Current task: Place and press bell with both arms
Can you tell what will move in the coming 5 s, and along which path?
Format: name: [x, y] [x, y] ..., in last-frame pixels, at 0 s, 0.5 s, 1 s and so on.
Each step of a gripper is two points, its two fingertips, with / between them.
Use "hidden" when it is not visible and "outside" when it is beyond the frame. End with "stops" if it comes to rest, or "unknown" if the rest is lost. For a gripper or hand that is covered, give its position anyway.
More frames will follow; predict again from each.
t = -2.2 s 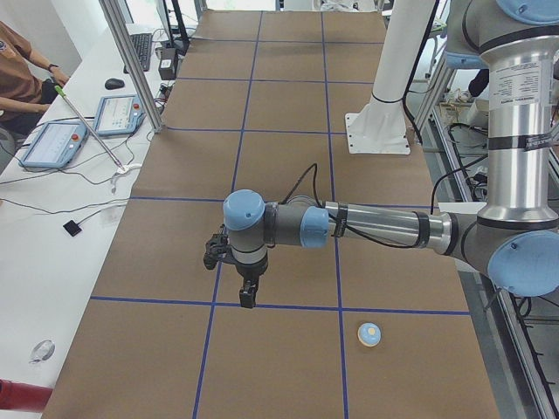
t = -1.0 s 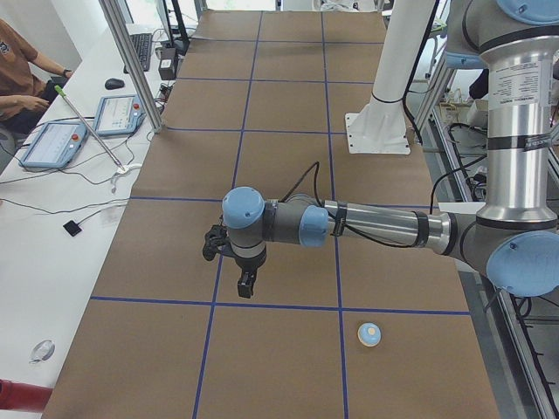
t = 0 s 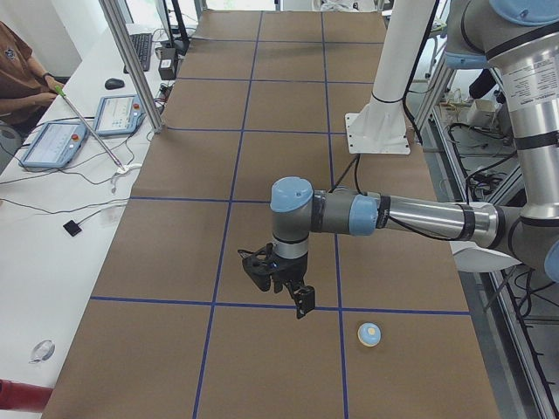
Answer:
robot's left gripper: [300, 316]/[279, 293] [314, 293]/[287, 280] [330, 280]/[301, 278] [348, 284]/[319, 291] [354, 295]/[328, 307] [356, 303]/[332, 319] [362, 312]/[341, 330] [366, 323]/[347, 342] [370, 326]/[351, 346] [374, 322]/[355, 342] [378, 326]/[362, 344]

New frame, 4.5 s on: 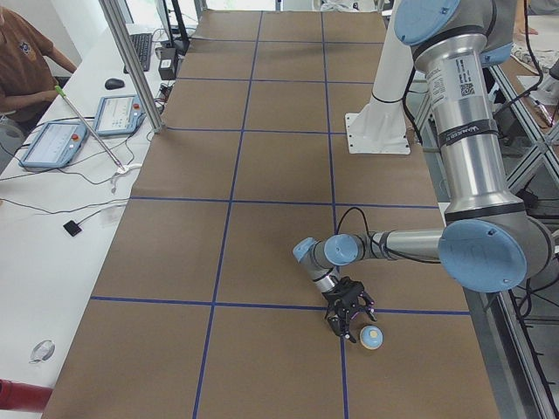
small blue bell: [371, 337] [376, 341] [381, 345] [384, 359] [354, 359] [306, 349] [259, 334] [223, 281] [194, 228] [209, 186] [225, 144]
robot's left gripper: [374, 322]/[355, 342] [378, 326]/[362, 344] [385, 335]/[372, 349] [396, 349]/[380, 363] [376, 369]/[355, 376] [325, 365]/[303, 365] [267, 338]/[249, 330] [221, 289]/[209, 277] [194, 234]/[189, 220] [196, 187]/[198, 173] [219, 144]/[225, 133]

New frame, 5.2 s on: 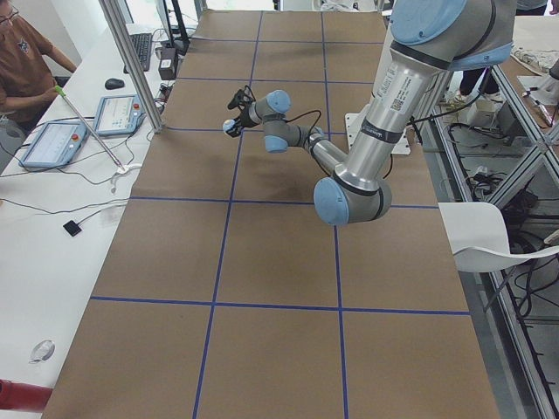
small blue bell: [231, 127] [238, 125] [246, 123] [250, 122] [250, 122] [251, 125] [251, 128] [252, 129] [252, 129] hidden hidden
robot's left gripper: [228, 133]/[234, 123] [240, 123]/[248, 114] [245, 125]/[253, 116] [247, 127]/[254, 118] [247, 127]/[254, 119] [246, 130]/[254, 122] [245, 131]/[254, 121] [244, 125]/[254, 113] [232, 121]/[242, 109] [218, 143]/[228, 129] [206, 183]/[219, 165]
robot's right gripper: [276, 14]/[277, 7] [275, 16]/[277, 9] [275, 17]/[277, 11] [275, 18]/[277, 11] [275, 18]/[277, 11] [275, 18]/[277, 11] [275, 18]/[277, 11] [273, 17]/[276, 11] [268, 17]/[270, 10] [253, 32]/[255, 26] [249, 57]/[251, 49]

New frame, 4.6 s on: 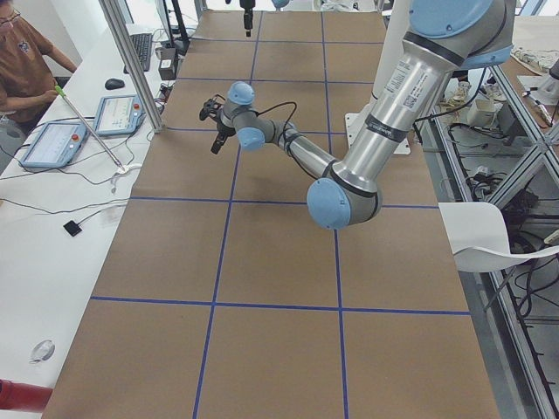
robot's left gripper: [215, 153]/[225, 137] [203, 194]/[216, 176] [201, 229]/[217, 210] [206, 263]/[225, 243] [210, 272]/[229, 251] [210, 272]/[229, 251] [210, 272]/[229, 251] [210, 272]/[229, 251] [210, 272]/[229, 251] [211, 273]/[230, 252] [209, 278]/[229, 256]
robot's right gripper: [250, 40]/[251, 33] [251, 63]/[253, 55] [258, 80]/[260, 70] [255, 101]/[259, 91] [251, 120]/[256, 109] [251, 120]/[252, 117] [250, 120]/[250, 120] [251, 123]/[251, 123] [251, 126]/[251, 126] [248, 119]/[248, 119] [251, 95]/[254, 90]

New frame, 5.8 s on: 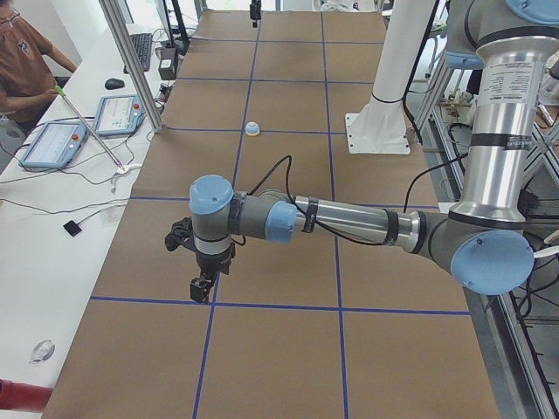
robot's left gripper: [205, 301]/[224, 275] [211, 316]/[229, 288] [229, 326]/[242, 295] [244, 320]/[253, 288] stops
robot's right gripper: [256, 30]/[259, 24] [264, 11]/[265, 3] [275, 12]/[276, 4] [281, 15]/[282, 7] stops

